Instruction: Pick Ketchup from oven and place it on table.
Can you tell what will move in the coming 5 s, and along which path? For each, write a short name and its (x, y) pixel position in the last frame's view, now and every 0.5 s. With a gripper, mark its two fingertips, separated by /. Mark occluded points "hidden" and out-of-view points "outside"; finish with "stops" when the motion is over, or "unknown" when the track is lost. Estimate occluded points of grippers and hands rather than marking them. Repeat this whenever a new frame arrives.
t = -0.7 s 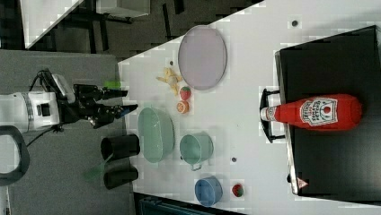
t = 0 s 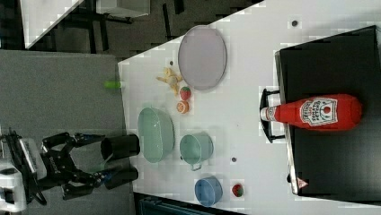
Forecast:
red plush ketchup bottle: (316, 112) (316, 112) (316, 112) (316, 112) (316, 112) (318, 115) (315, 117) (246, 107) (177, 98) (163, 104) (173, 118)
black two-finger gripper: (105, 137)/(111, 175) (179, 121)/(187, 161) (249, 106)/(259, 147) (281, 100)/(288, 140) (312, 95)/(317, 134) (322, 97)/(323, 132) (320, 100)/(319, 130) (249, 92)/(255, 122) (178, 84)/(191, 115) (163, 92)/(178, 118) (175, 108)/(188, 126)

